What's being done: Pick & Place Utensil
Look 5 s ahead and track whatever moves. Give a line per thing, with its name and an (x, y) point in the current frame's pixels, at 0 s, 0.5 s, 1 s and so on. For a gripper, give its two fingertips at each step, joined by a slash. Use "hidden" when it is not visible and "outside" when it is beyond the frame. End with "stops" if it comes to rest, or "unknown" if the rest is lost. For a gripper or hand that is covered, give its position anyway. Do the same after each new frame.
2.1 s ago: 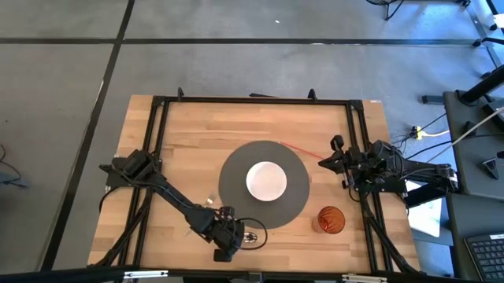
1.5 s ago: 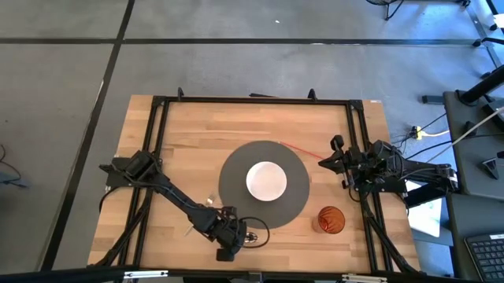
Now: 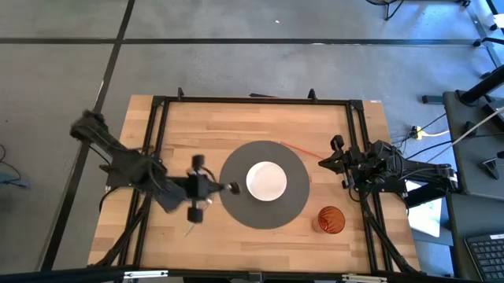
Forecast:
metal spoon: (220, 188) (214, 176) (236, 169) (258, 169) (260, 173) (264, 174) (264, 175) stops
robot's left gripper: (224, 187)/(224, 187) (217, 176)/(217, 176) (240, 165)/(240, 165) (265, 173)/(265, 173) (261, 173)/(261, 173) (263, 175)/(263, 175) (263, 176)/(263, 176) (263, 178)/(262, 178) stops

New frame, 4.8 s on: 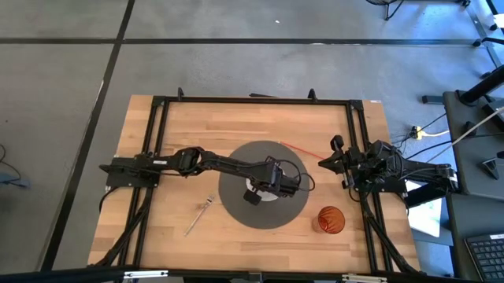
robot's left gripper: (262, 179)/(261, 180) (261, 181)/(260, 182) (258, 180)/(258, 182) (260, 176)/(258, 179) (258, 171)/(255, 177) (244, 163)/(244, 167) (216, 175)/(216, 175) (212, 176)/(212, 176) (202, 168)/(202, 168) (204, 182)/(204, 183) (214, 208)/(214, 208)

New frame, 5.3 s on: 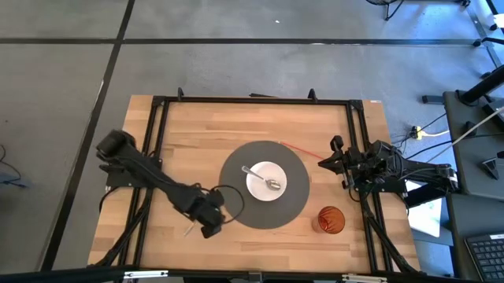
metal fork: (200, 215) (200, 215) (200, 215) (201, 209) (203, 202) (225, 184) (261, 159) (266, 161) (266, 161) (264, 167) (261, 179)
robot's left gripper: (210, 212)/(210, 213) (208, 210)/(212, 217) (203, 206)/(208, 213) (204, 207)/(205, 209) (200, 198)/(200, 198) (231, 177)/(231, 178) (267, 162)/(267, 162) (271, 171)/(271, 171) (271, 165)/(271, 165) (268, 165)/(268, 165) (267, 171)/(267, 171)

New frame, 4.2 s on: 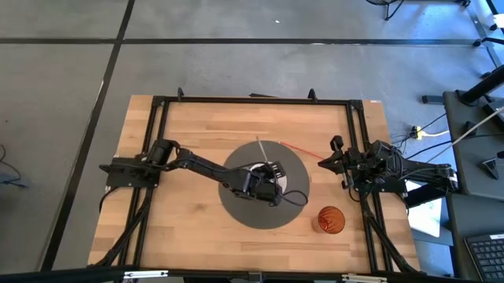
metal fork: (265, 160) (263, 172) (260, 184) (257, 178) (255, 144) (264, 146) (269, 155) (269, 163) (268, 169) (265, 175) (261, 180)
robot's left gripper: (270, 165)/(270, 165) (268, 164)/(268, 164) (263, 178)/(263, 179) (263, 182)/(263, 183) (260, 141)/(260, 142) (268, 147)/(268, 147) (270, 161)/(269, 161) (270, 166)/(270, 166) (272, 166)/(268, 166) (274, 169)/(270, 169) (252, 165)/(252, 166)

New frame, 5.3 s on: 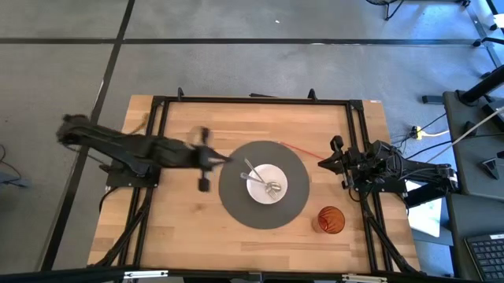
robot's left gripper: (235, 161)/(235, 161) (209, 146)/(209, 146) (208, 145)/(208, 145) stops
robot's right gripper: (318, 165)/(318, 164) (319, 160)/(319, 159) (319, 155)/(319, 154) (319, 153)/(319, 152) (319, 154)/(319, 152) (319, 149)/(319, 148) (317, 131)/(317, 131) (302, 132)/(302, 131) (296, 145)/(300, 137) (293, 152)/(297, 143) (295, 152)/(297, 145)

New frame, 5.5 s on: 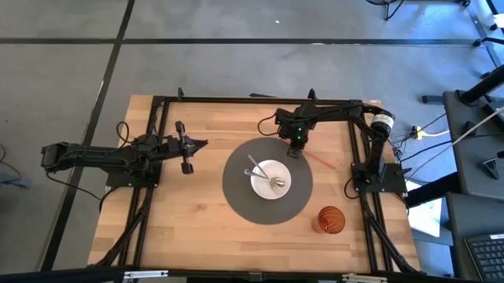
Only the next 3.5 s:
red straw: (307, 153) (306, 151) (306, 138) (310, 134) (324, 169) (330, 203) (334, 216) (330, 222)
robot's right gripper: (296, 149)/(296, 149) (295, 146)/(295, 146) (299, 134)/(299, 134) (298, 117)/(298, 117) (327, 165)/(327, 165) (334, 194)/(334, 194) (338, 217)/(338, 217) (330, 227)/(330, 227)

